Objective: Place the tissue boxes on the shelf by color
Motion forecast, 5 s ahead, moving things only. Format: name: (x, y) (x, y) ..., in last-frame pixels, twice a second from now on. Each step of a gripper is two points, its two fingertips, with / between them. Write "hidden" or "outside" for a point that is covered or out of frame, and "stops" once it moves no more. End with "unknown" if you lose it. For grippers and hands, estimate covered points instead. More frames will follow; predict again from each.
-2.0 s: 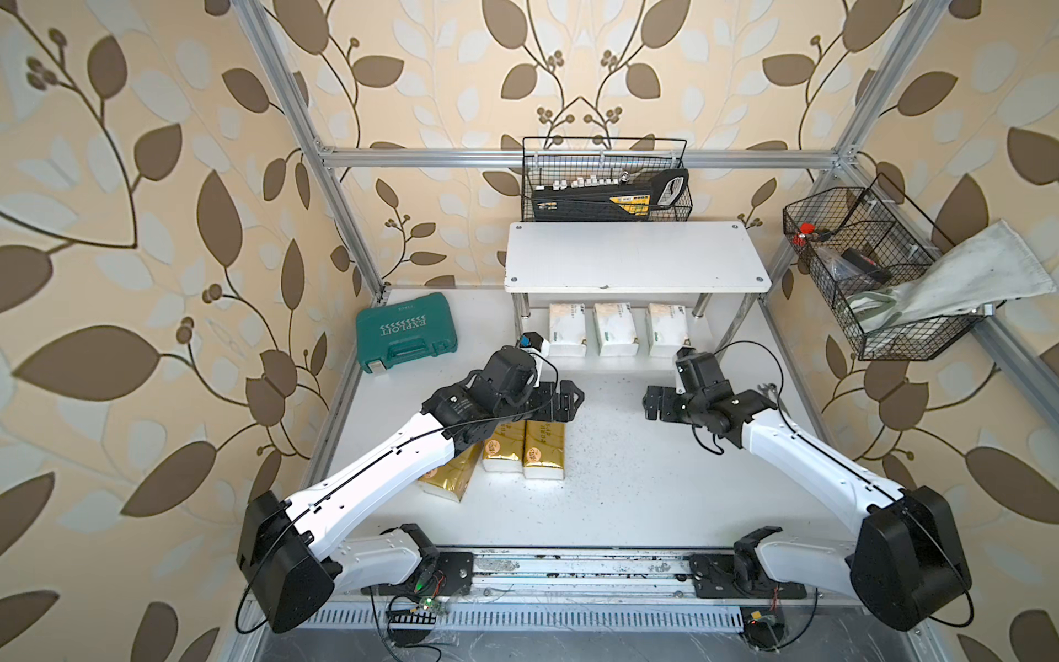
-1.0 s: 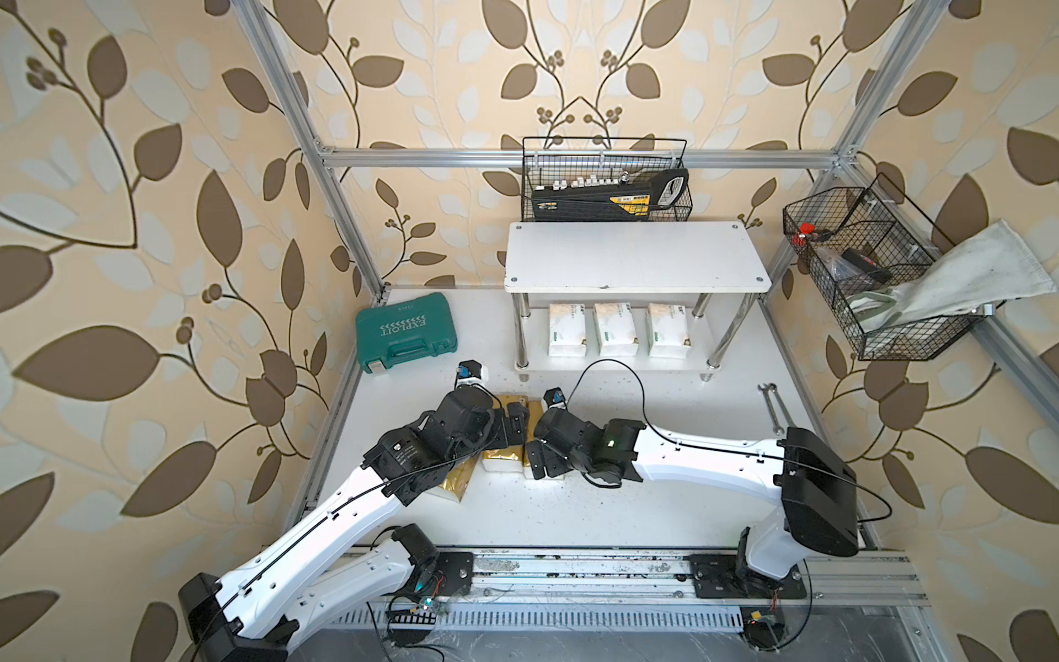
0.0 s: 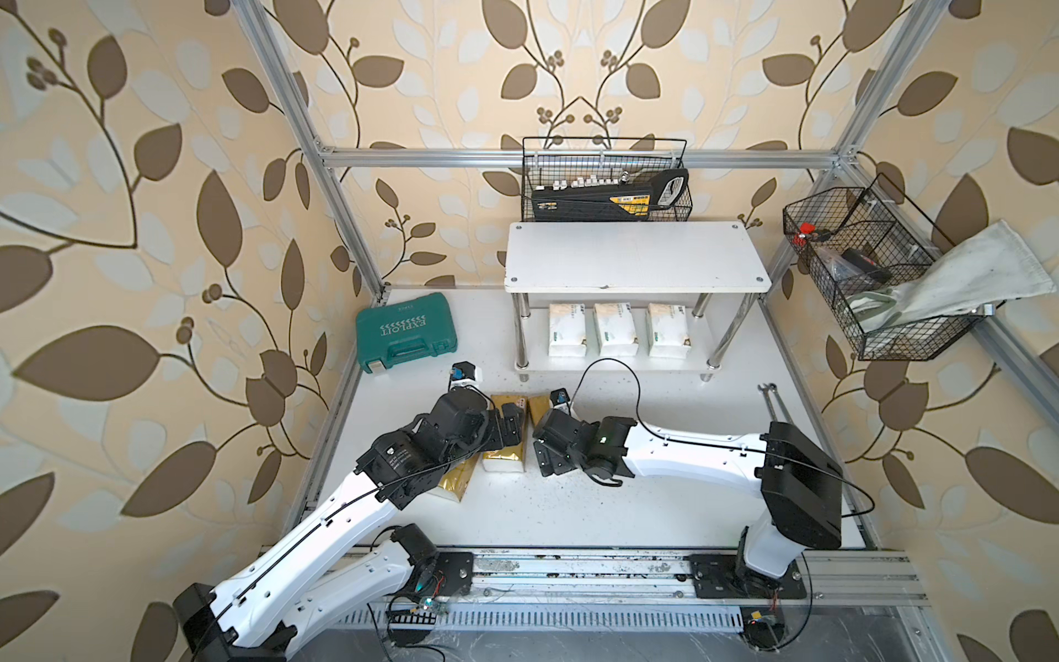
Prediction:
gold tissue pack: (548, 437) (548, 437) (548, 437) (555, 437) (564, 435) (579, 416) (614, 351) (725, 242) (730, 218) (713, 233) (708, 242)
robot's left gripper: (478, 420)/(522, 413) (480, 419)/(524, 413) (480, 419)/(524, 413) (484, 420)/(527, 414) (487, 412)/(531, 406) (487, 387)/(532, 379) (508, 356)/(554, 351) (558, 316)/(603, 317) (576, 311)/(621, 315) (572, 320)/(617, 324) (569, 327)/(613, 330)
robot's right gripper: (542, 453)/(584, 439) (537, 460)/(578, 445) (536, 457)/(577, 445) (542, 461)/(576, 451) (560, 467)/(592, 456) (573, 457)/(605, 445) (597, 387)/(633, 379) (694, 280)/(735, 285) (707, 249)/(748, 251) (693, 261)/(732, 261) (688, 261)/(738, 259)

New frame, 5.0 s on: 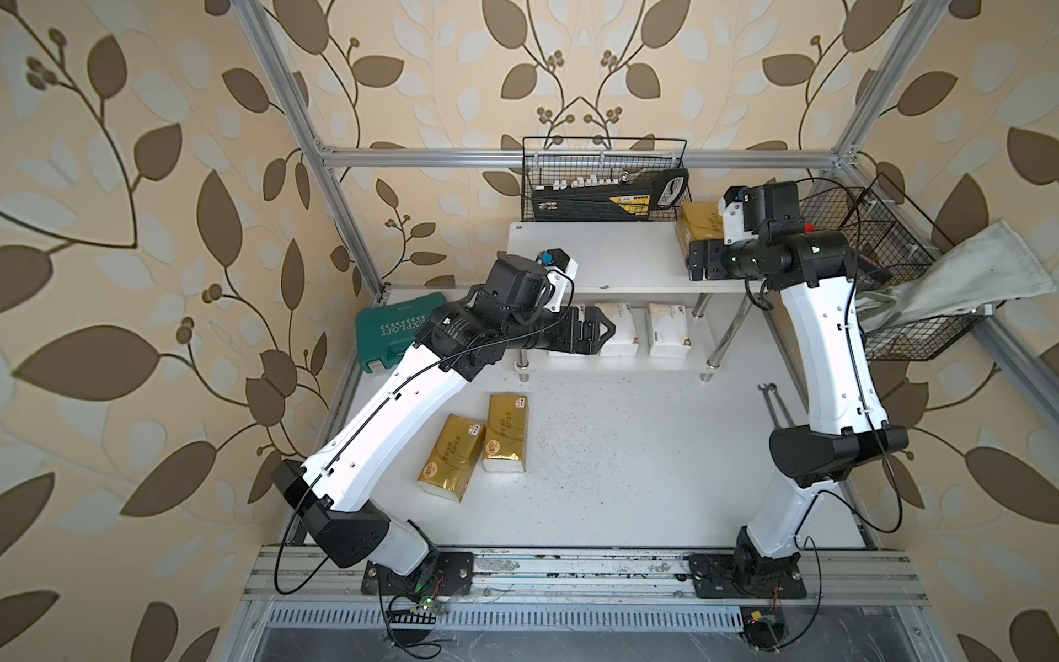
gold tissue pack: (506, 432) (506, 432) (506, 432) (506, 432) (506, 432) (506, 432) (509, 430) (515, 427) (518, 425) (527, 432) (555, 403)
robot's left gripper: (569, 327)/(613, 330) (570, 330)/(614, 332) (552, 342)/(596, 344) (485, 389)/(532, 384) (415, 422)/(464, 402) (407, 423)/(456, 401) (420, 418)/(468, 397) (445, 408)/(492, 392) (446, 407)/(493, 392) (452, 399)/(499, 385) (483, 371)/(528, 361)
robot's right gripper: (688, 261)/(738, 259) (696, 257)/(747, 255) (697, 275)/(747, 276) (569, 426)/(610, 403) (503, 473)/(545, 451) (474, 457)/(516, 437) (506, 451)/(547, 437) (507, 455)/(547, 440) (508, 451)/(539, 437) (526, 461)/(555, 446) (551, 436)/(583, 423)

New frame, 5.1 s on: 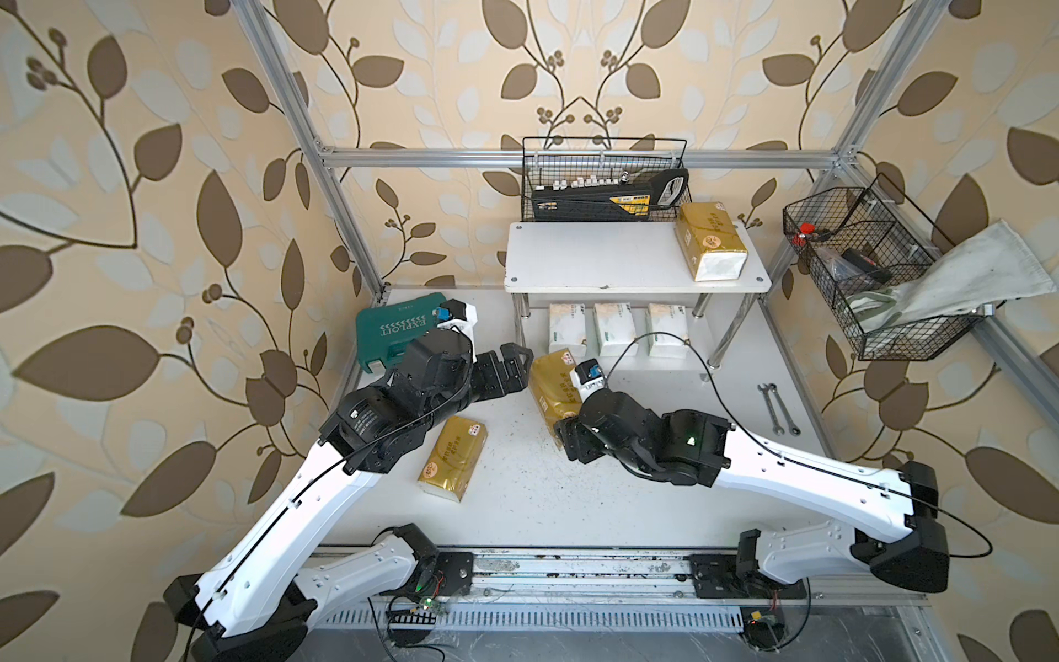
gold tissue pack: (561, 397) (609, 317) (660, 235) (660, 223) (648, 231) (641, 235) stops
robot's left gripper: (485, 365)/(530, 354) (508, 345)/(554, 336) (535, 309)/(581, 305) (542, 306)/(588, 305) (540, 308)/(586, 308) (538, 309)/(584, 309) (538, 312)/(584, 312) (529, 324)/(575, 324) (472, 365)/(519, 359) (457, 378)/(505, 368) (469, 378)/(515, 368)
robot's right gripper: (556, 427)/(589, 414) (601, 347)/(640, 341) (640, 264)/(683, 268) (639, 246)/(679, 250) (625, 254)/(662, 257) (621, 251)/(669, 256) (622, 252)/(671, 258) (614, 253)/(664, 257) (596, 286)/(648, 281) (561, 276)/(609, 271) (544, 261)/(589, 261)

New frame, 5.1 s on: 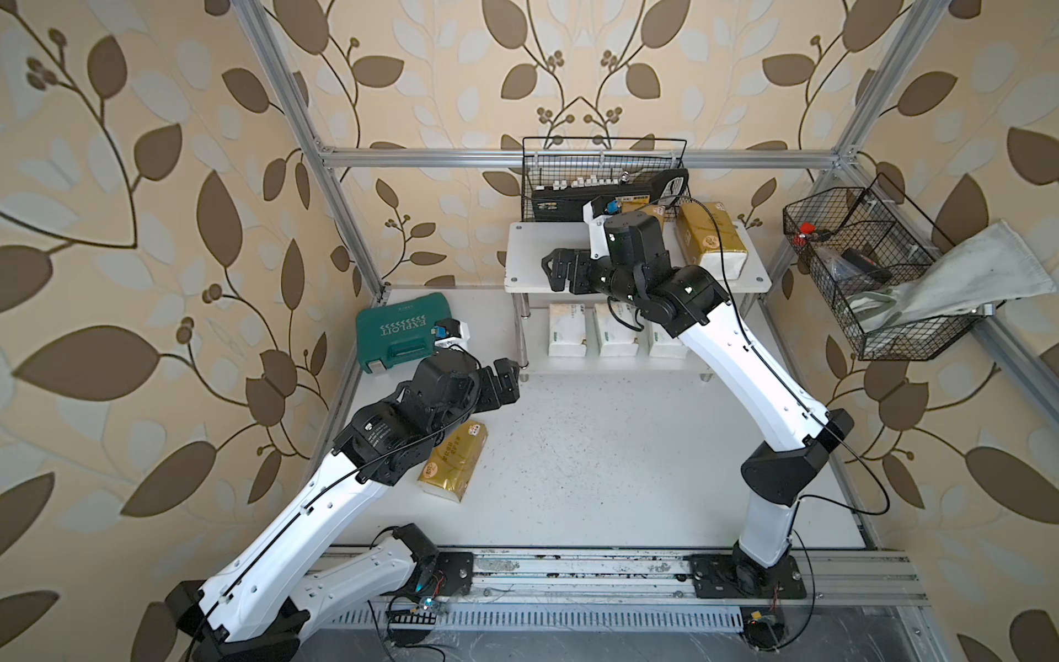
gold tissue pack: (452, 457) (452, 457) (452, 457) (452, 457) (452, 457) (458, 456) (477, 452) (488, 452) stops
robot's left gripper: (470, 377)/(516, 367) (474, 374)/(520, 364) (475, 373)/(521, 363) (467, 377)/(514, 365) (421, 441)/(466, 417) (405, 461)/(441, 428) (454, 450)/(486, 422) (469, 449)/(509, 434) (458, 459)/(500, 445) (466, 466)/(509, 456) (466, 473)/(510, 467)
robot's right gripper: (545, 261)/(589, 261) (557, 255)/(602, 256) (565, 255)/(610, 257) (556, 264)/(600, 263) (523, 406)/(562, 380) (546, 452)/(587, 428) (553, 448)/(595, 425) stops

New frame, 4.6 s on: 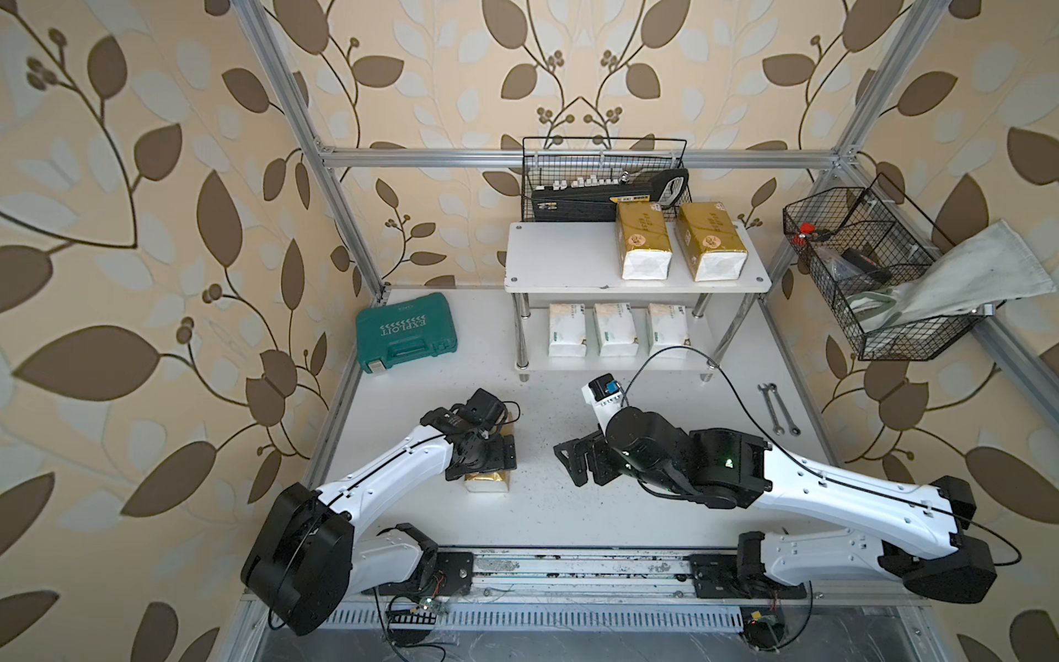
gold tissue pack: (490, 452) (491, 450) (490, 426) (499, 345) (530, 268) (549, 240) (557, 238) stops
robot's left gripper: (467, 469)/(511, 461) (468, 474)/(508, 467) (474, 458)/(507, 453) (465, 381)/(502, 375) (517, 284)/(555, 284) (525, 263)/(561, 262) (529, 255)/(578, 250) (537, 257)/(584, 250) (546, 258)/(593, 250) (525, 249)/(575, 245) (498, 274)/(550, 272)
robot's right gripper: (556, 450)/(599, 429) (557, 448)/(600, 428) (561, 445)/(605, 426) (580, 430)/(624, 416) (596, 417)/(642, 408) (594, 414)/(640, 405) (594, 415)/(640, 407) (594, 416)/(640, 408) (594, 417)/(640, 409) (601, 416)/(648, 408) (639, 398)/(689, 395)

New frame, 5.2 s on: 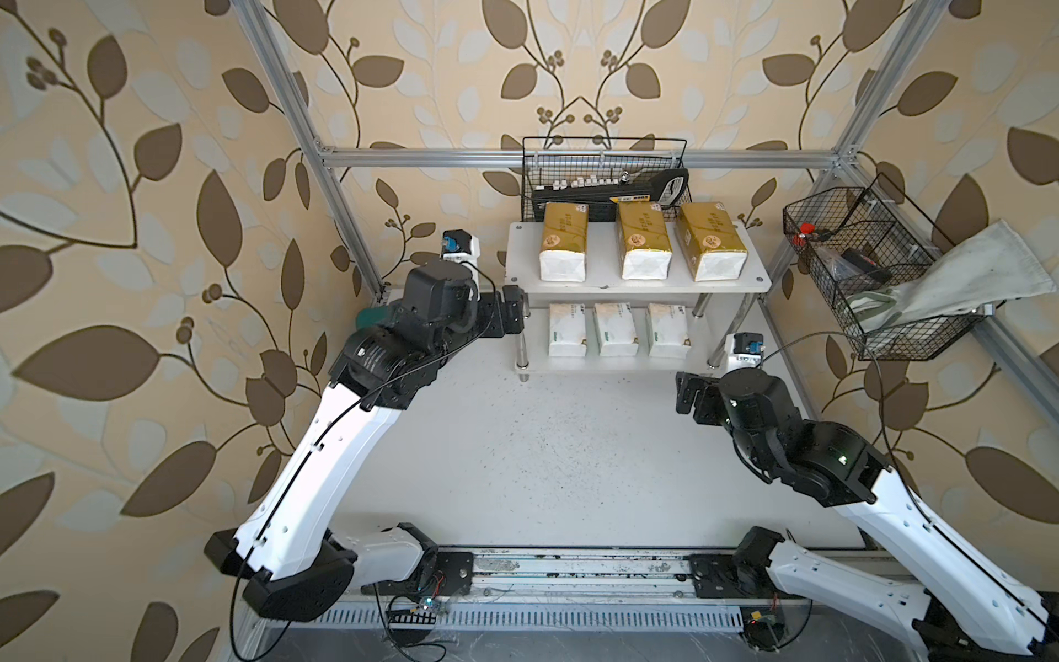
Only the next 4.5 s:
robot's left gripper: (469, 296)/(522, 294) (432, 336)/(485, 338) (414, 347)/(467, 343) (397, 349)/(448, 343) (397, 379)/(441, 374) (406, 391)/(447, 386) (396, 373)/(440, 368) (399, 377)/(442, 373) (409, 393)/(447, 388) (410, 391)/(449, 386)
robot's right gripper: (678, 376)/(730, 382) (726, 355)/(782, 368) (728, 362)/(782, 375) (730, 373)/(780, 388) (725, 376)/(771, 389) (727, 374)/(772, 388) (728, 373)/(774, 388) (730, 369)/(776, 385) (722, 373)/(768, 385) (697, 378)/(741, 384)

